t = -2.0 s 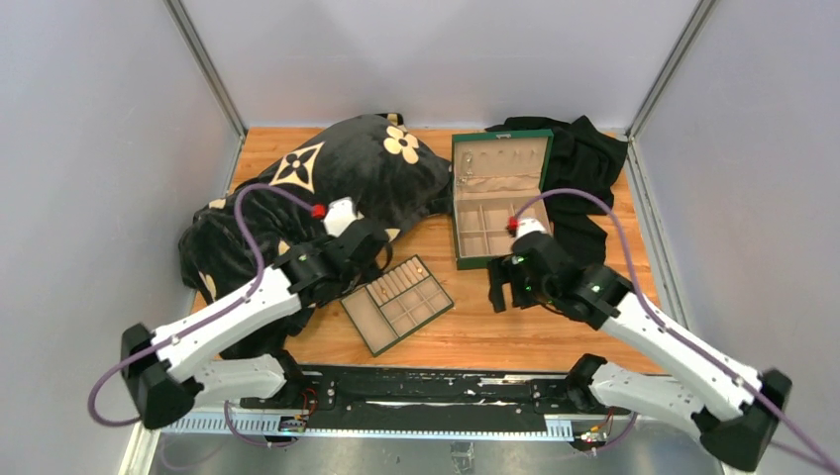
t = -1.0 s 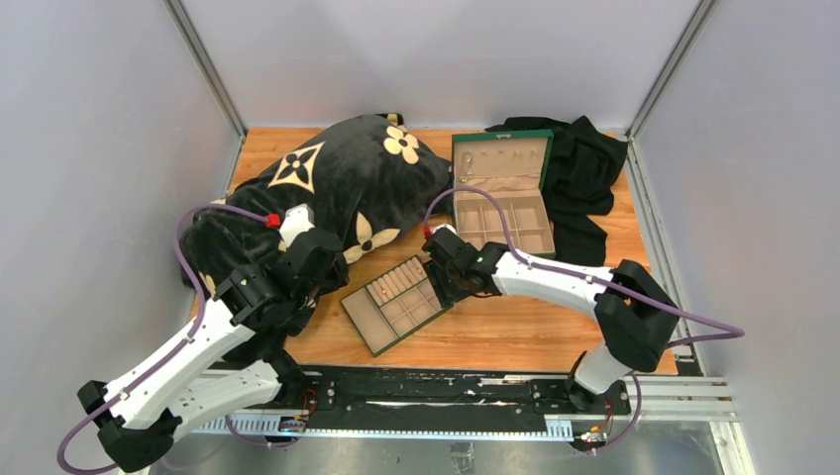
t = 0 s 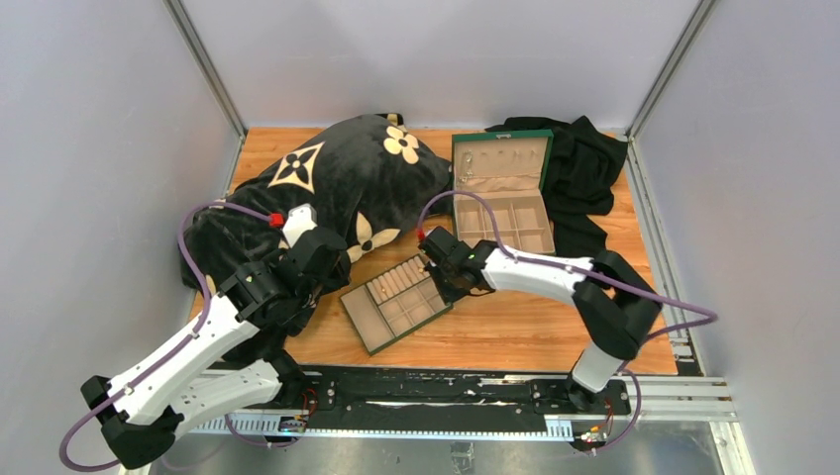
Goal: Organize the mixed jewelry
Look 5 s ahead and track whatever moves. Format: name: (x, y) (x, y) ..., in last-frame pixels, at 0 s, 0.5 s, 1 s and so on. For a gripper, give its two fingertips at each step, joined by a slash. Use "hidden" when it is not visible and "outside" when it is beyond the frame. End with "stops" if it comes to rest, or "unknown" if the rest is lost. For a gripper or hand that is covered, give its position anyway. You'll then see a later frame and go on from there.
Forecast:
beige compartment tray with green rim: (396, 303) (442, 251) (498, 232) (511, 221) (507, 222) stops
robot's left gripper: (334, 272)/(346, 267) (330, 266)/(342, 260) (333, 266)/(345, 261) (340, 266)/(352, 262) (347, 266)/(360, 262) (349, 265)/(361, 261) stops
robot's right gripper: (446, 297)/(446, 297) (496, 255)/(496, 255) (551, 243)/(551, 243) (564, 235)/(564, 235) (554, 239)/(554, 239) (550, 236)/(550, 236) stops

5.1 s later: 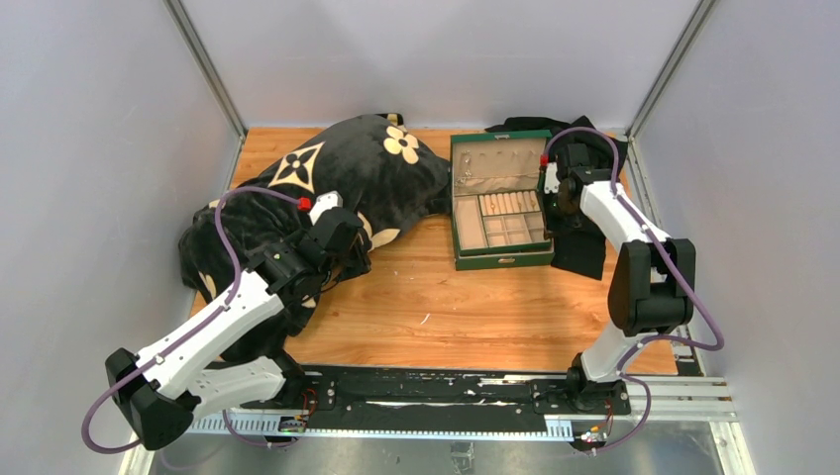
green jewelry box with hinged lid: (500, 201) (500, 201) (503, 202) (503, 202) (503, 202) (503, 202) (503, 202) (505, 219) (505, 231) stops
robot's left gripper: (355, 263)/(367, 259) (355, 265)/(367, 261) (354, 265)/(367, 261) (353, 267)/(365, 263) (354, 268)/(366, 265) (368, 248)/(384, 246) (374, 254)/(390, 253) (380, 253)/(396, 252) (397, 240)/(413, 240) (393, 240)/(409, 239) (386, 247)/(402, 245)
robot's right gripper: (546, 237)/(546, 237) (548, 239)/(548, 239) (553, 241)/(553, 241) (548, 242)/(553, 241) (548, 230)/(567, 229) (544, 132)/(565, 134) (504, 124)/(523, 125) (511, 170)/(531, 172) (526, 230)/(546, 231) (509, 237)/(520, 237) (510, 253)/(518, 252)

